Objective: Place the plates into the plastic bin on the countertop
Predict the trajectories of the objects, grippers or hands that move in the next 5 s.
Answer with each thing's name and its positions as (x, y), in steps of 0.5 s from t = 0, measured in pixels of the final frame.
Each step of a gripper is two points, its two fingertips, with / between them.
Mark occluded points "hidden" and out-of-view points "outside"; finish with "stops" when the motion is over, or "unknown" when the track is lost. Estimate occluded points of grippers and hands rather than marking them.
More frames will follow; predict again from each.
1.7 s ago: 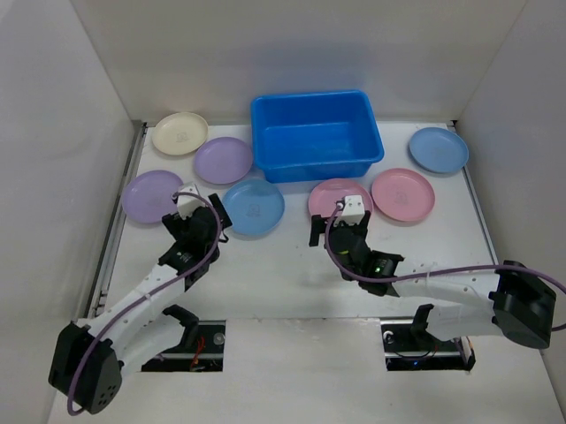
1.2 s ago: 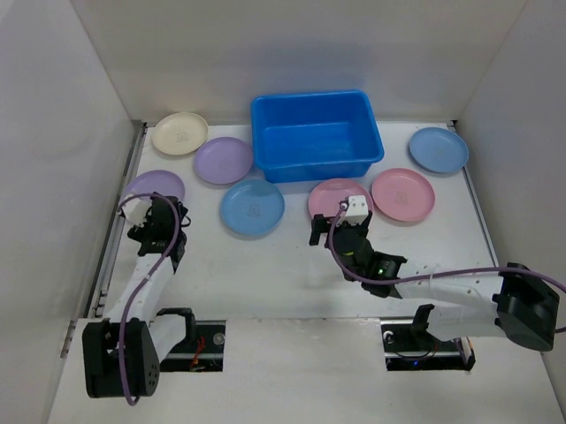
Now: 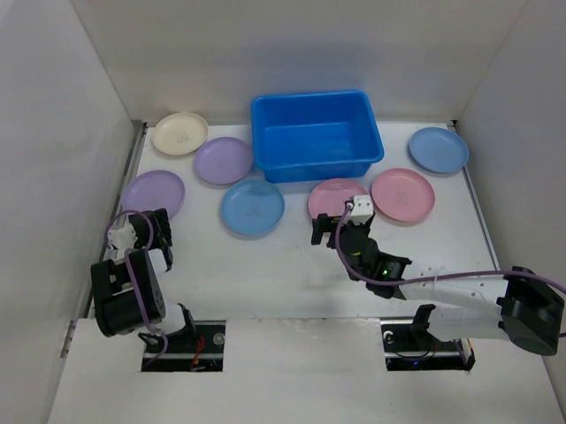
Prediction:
purple plate: (153, 196) (160, 199) (175, 167) (248, 120) (290, 123) (314, 138) (317, 147) stops
robot's left gripper: (163, 229)/(161, 211) (167, 222)/(166, 220) (170, 208)/(170, 206) (226, 144)/(228, 142) (277, 129)/(279, 128) (290, 144)/(293, 143) (288, 132)/(308, 129) (218, 150)/(253, 144) (206, 224)/(239, 218) (212, 222)/(245, 216) (214, 222)/(247, 217)
robot's right gripper: (314, 218)/(345, 216) (314, 219)/(345, 216) (321, 218)/(351, 217) (331, 215)/(361, 218) (332, 216)/(362, 220) (330, 217)/(360, 221) (328, 216)/(358, 219) (361, 201)/(390, 210) (365, 208)/(383, 217) (365, 222)/(378, 230) (366, 225)/(369, 227)

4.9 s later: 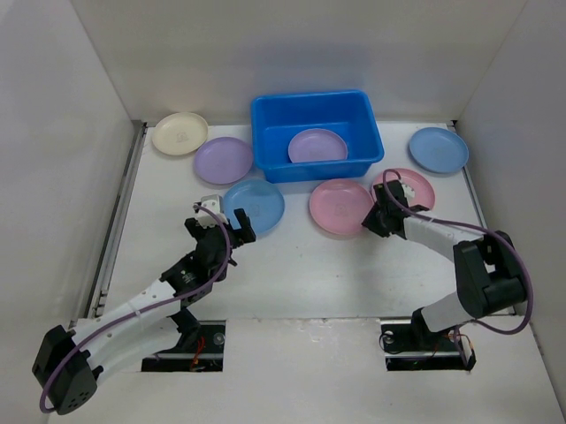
pink plate: (341, 207) (346, 181) (351, 155) (340, 139) (319, 132) (313, 141) (310, 145) stops
blue plate: (252, 208) (252, 208) (252, 208) (252, 208) (252, 208) (252, 208) (252, 208) (252, 208) (252, 208) (252, 205) (251, 184)
robot's left gripper: (214, 222)/(247, 217) (214, 223)/(247, 218) (212, 222)/(245, 216) (213, 223)/(246, 218) (215, 225)/(248, 220) (213, 225)/(245, 219) (201, 227)/(230, 215) (215, 235)/(235, 222) (221, 227)/(232, 219) (227, 221)/(228, 220) (214, 207)/(215, 206)
robot's right gripper: (365, 225)/(371, 228) (366, 229)/(366, 229) (381, 200)/(381, 200) (370, 130)/(370, 130) (350, 136)/(350, 136) (332, 137)/(344, 140) (327, 137)/(347, 141) (323, 146)/(343, 149) (320, 147)/(340, 150) (320, 147)/(339, 150) (330, 145)/(349, 150)

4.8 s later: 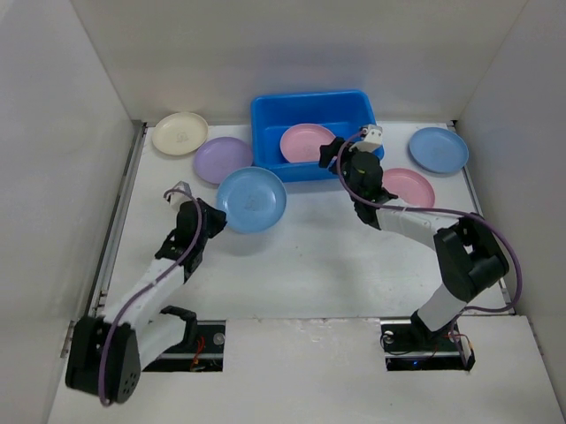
blue plate: (251, 200) (251, 156) (292, 128) (312, 138) (311, 142) stops
pink plate: (403, 194) (403, 194) (403, 194) (403, 194) (403, 194) (403, 194) (403, 194) (403, 194) (400, 181) (396, 148) (349, 103)
robot's left gripper: (221, 213)/(222, 212) (218, 172)/(220, 171) (262, 135)/(263, 134) (285, 138)/(287, 137) (283, 137)/(304, 137) (269, 135)/(304, 136) (238, 207)/(270, 206) (231, 214)/(262, 211) (228, 217)/(259, 213) (224, 217)/(255, 212) (224, 219)/(254, 213)
robot's right gripper: (323, 146)/(342, 149) (338, 148)/(356, 154) (355, 147)/(373, 156) (358, 145)/(376, 155) (369, 142)/(387, 152) (418, 189)/(434, 208) (418, 221)/(429, 241) (417, 211)/(423, 226) (416, 217)/(416, 217) (422, 195)/(423, 195) (376, 109)/(377, 109)

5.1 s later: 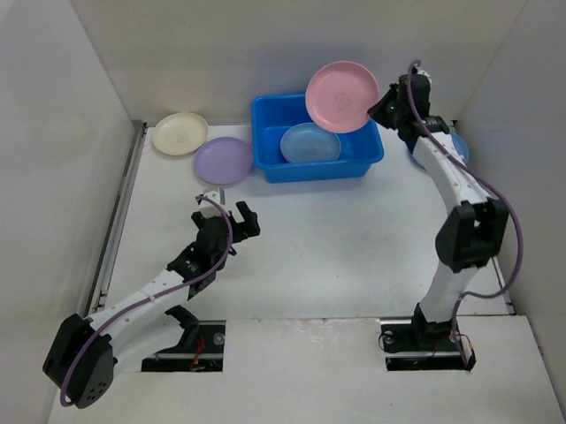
pink plate: (342, 97) (317, 134) (313, 144) stops
blue plate: (439, 150) (439, 150) (439, 150) (439, 150) (439, 150) (439, 150) (438, 150) (436, 144) (429, 126) (392, 95) (330, 100)
robot's right gripper: (370, 112)/(371, 112) (342, 145)/(343, 145) (337, 135)/(351, 139) (406, 136)/(423, 146) (431, 166)/(439, 182) (431, 166)/(432, 182) (433, 160)/(432, 175) (433, 168)/(433, 172) (429, 170)/(429, 171) (399, 107)/(399, 108) (347, 133)/(347, 133)

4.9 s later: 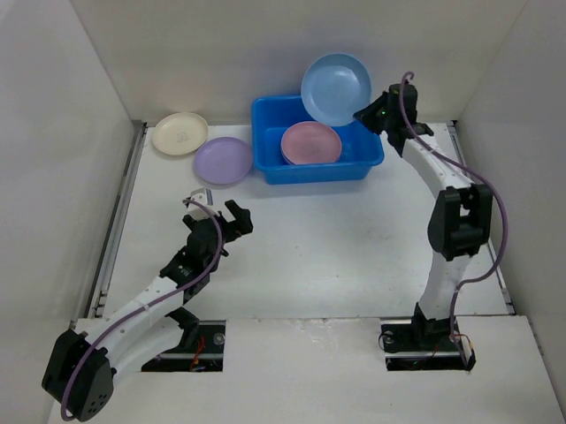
blue plate: (336, 89) (317, 125) (312, 136) (313, 141) stops
purple plate: (223, 160) (223, 160) (223, 160) (223, 160) (223, 160) (223, 160) (222, 163) (222, 132) (278, 129) (312, 135) (316, 145)
robot's left gripper: (218, 218)/(247, 210) (218, 219)/(247, 210) (214, 220)/(243, 210) (200, 195)/(224, 177) (203, 192)/(216, 174) (205, 184)/(212, 171) (206, 179)/(207, 177) (186, 166)/(187, 164) (253, 133)/(255, 132) (283, 137)/(285, 136) (286, 138)/(300, 136)
robot's right gripper: (358, 115)/(358, 115) (339, 137)/(341, 139) (325, 141)/(341, 149) (317, 140)/(334, 145) (322, 136)/(340, 139) (325, 135)/(343, 138) (327, 135)/(345, 139) (331, 139)/(349, 143) (360, 138)/(378, 145) (366, 136)/(383, 144) (361, 137)/(378, 145)

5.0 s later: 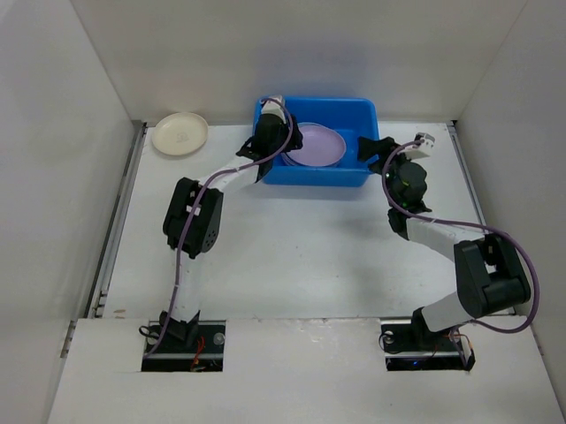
cream plate: (180, 133) (180, 133) (180, 133) (180, 133) (180, 133) (180, 133) (179, 140) (204, 104) (270, 109) (298, 131) (314, 142)
robot's left gripper: (285, 137)/(300, 135) (201, 117)/(223, 101) (178, 182)/(181, 158) (171, 174)/(173, 152) (169, 165)/(170, 144) (170, 158)/(171, 152) (172, 164)/(172, 162) (186, 135)/(186, 133) (265, 121)/(267, 120) (287, 134)/(290, 134) (274, 132)/(301, 133)
robot's right gripper: (361, 137)/(378, 145) (357, 136)/(374, 143) (354, 136)/(371, 143) (353, 136)/(370, 142) (352, 135)/(369, 141) (352, 135)/(368, 141) (354, 134)/(370, 140) (363, 138)/(379, 146) (372, 138)/(387, 147) stops

